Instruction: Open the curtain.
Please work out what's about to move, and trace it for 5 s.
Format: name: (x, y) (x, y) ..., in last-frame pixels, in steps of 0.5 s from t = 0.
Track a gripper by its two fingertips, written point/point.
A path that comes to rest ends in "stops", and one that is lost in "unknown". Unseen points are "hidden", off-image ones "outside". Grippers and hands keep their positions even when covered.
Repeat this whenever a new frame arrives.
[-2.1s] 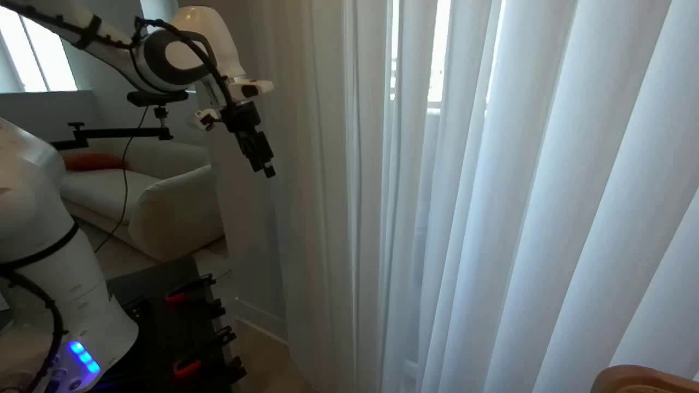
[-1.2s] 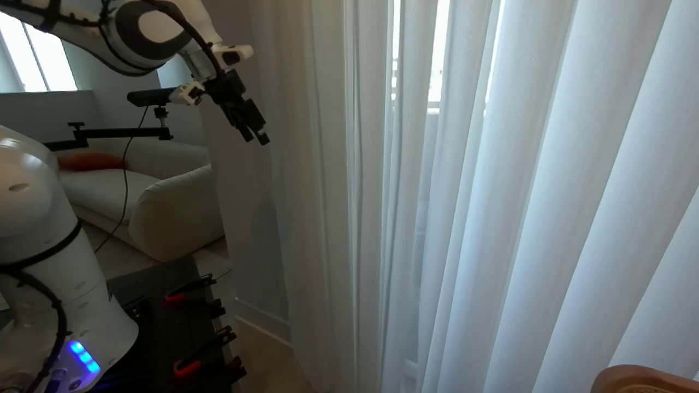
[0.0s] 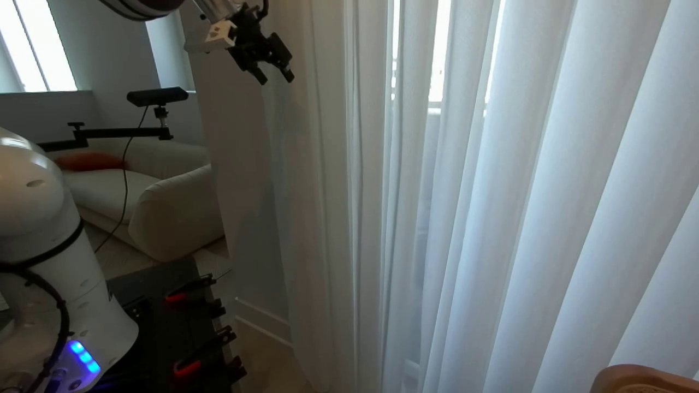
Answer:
white sheer curtain: (485, 193) (485, 193) (485, 193) (485, 193) (485, 193) (482, 193) (479, 193) (485, 193) (495, 194) (505, 194) (515, 194)
gripper: (291, 80)/(266, 83) (290, 70)/(263, 70) (290, 59)/(262, 57) (289, 53)/(261, 50) (289, 52)/(260, 47) (268, 55)/(241, 49) (266, 60)/(246, 58) (280, 48)/(275, 47) (301, 45)/(297, 45) (318, 44)/(314, 44) (356, 36)/(352, 38)

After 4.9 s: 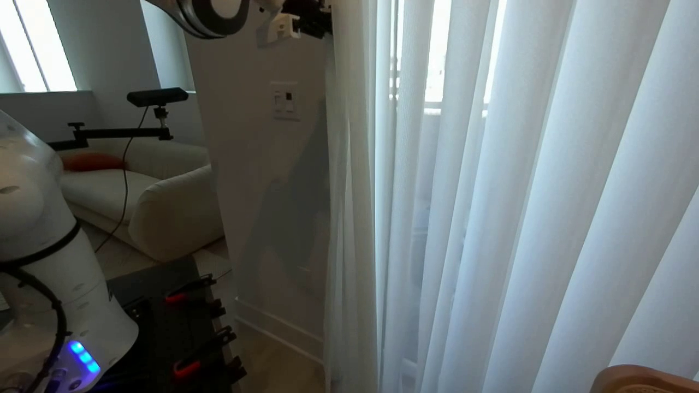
white sheer curtain: (512, 194) (524, 194) (539, 197) (560, 200) (584, 202) (605, 203) (610, 205) (596, 203) (584, 203) stops
gripper: (347, 39)/(343, 41) (379, 33)/(374, 35) (415, 36)/(411, 37) (467, 33)/(462, 35) (542, 20)/(535, 23) (593, 16)/(585, 19) (628, 10)/(618, 14) (650, 1)/(639, 6) (649, 34)/(626, 42) (626, 97)/(578, 104) (607, 102)/(547, 114)

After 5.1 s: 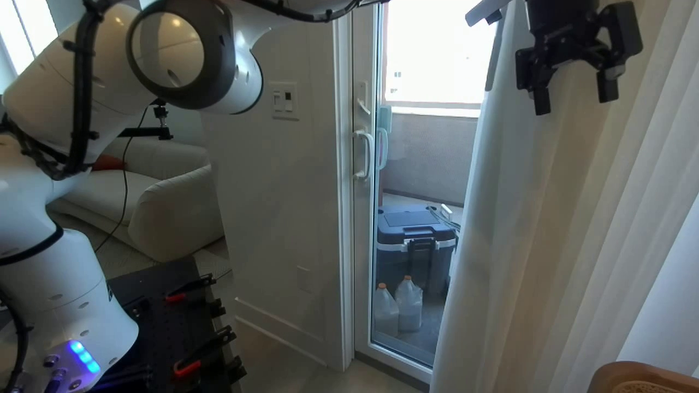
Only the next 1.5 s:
gripper: (608, 100)/(546, 113) (632, 69)/(549, 94) (618, 65)/(533, 88) (611, 52)/(527, 74)

